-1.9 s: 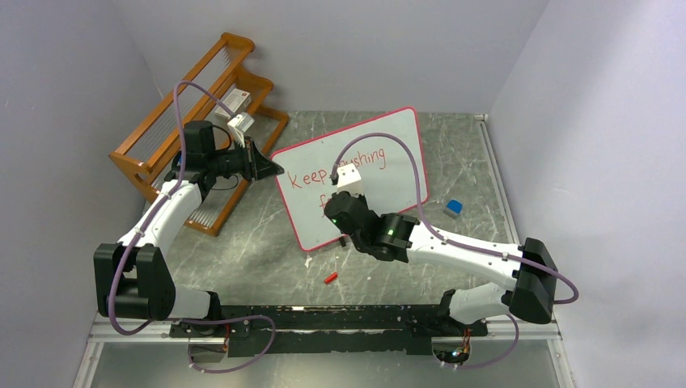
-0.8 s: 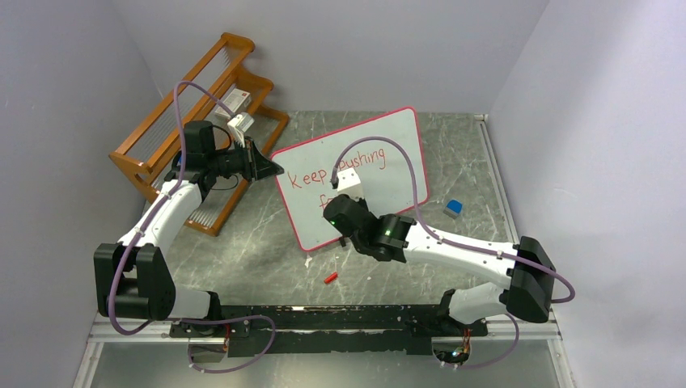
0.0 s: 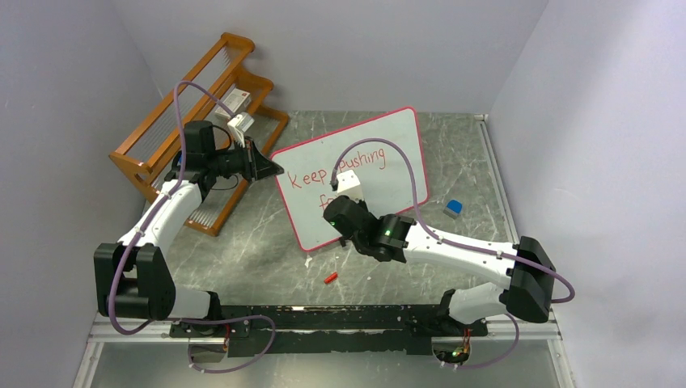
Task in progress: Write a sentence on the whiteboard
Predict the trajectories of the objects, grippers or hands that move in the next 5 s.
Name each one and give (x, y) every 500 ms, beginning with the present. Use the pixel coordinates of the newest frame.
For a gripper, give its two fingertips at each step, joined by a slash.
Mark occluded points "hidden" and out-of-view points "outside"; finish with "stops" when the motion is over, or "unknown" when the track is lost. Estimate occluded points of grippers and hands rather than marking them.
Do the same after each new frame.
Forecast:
robot's right gripper: (346, 217)/(349, 216) (346, 214)/(349, 213) (346, 210)/(349, 209) (349, 206)/(352, 205) (351, 206)/(354, 205) (355, 206)/(358, 206) (353, 205)/(356, 205) (356, 210)/(359, 209) (358, 211)/(360, 210) (358, 206)/(360, 205) (358, 204)/(360, 204)

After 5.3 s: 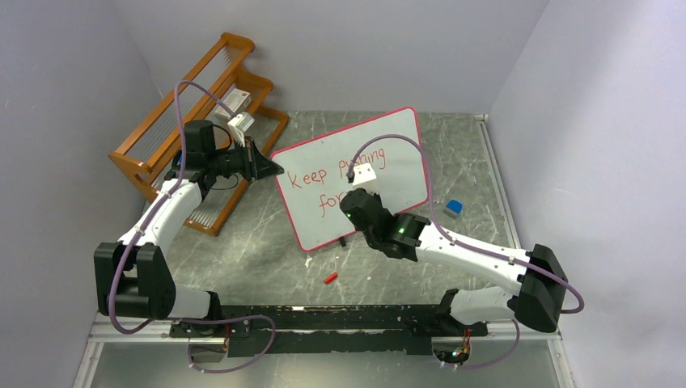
robot's right gripper: (359, 206)/(362, 205) (361, 209)/(364, 208) (361, 209)/(364, 208) (362, 209)/(364, 208) (362, 209)/(365, 208) (364, 205)/(366, 204) (362, 200)/(365, 199) (368, 199)/(370, 198) stops

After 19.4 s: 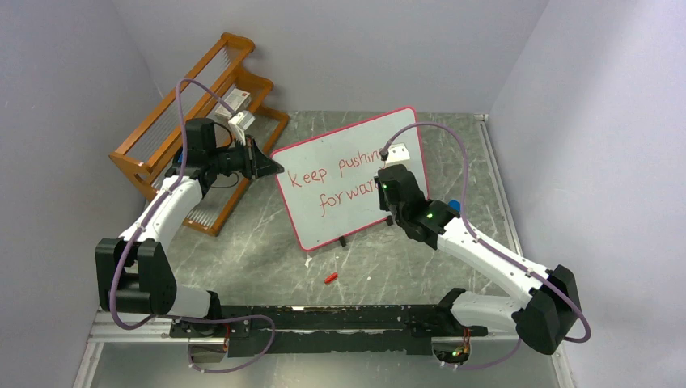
white marker pen: hidden hidden hidden hidden hidden hidden hidden hidden (399, 184) (407, 183) (414, 184)
robot's left gripper: (282, 169)/(283, 169) (282, 169)/(283, 169) (282, 169)/(283, 169) (282, 169)/(283, 169) (282, 169)/(283, 169) (282, 169)/(283, 169) (282, 169)/(283, 169) (282, 169)/(283, 169) (282, 168)/(283, 169) (260, 161)/(277, 167) (267, 181)/(289, 194)
robot's right gripper: (384, 188)/(386, 187) (384, 190)/(386, 189) (386, 198)/(389, 197) (388, 200)/(390, 199) (388, 201)/(391, 200) (391, 199)/(394, 199) (393, 198)/(395, 198) (392, 197)/(395, 196) (398, 195)/(401, 195) (406, 191)/(409, 191) (417, 189)/(420, 188)

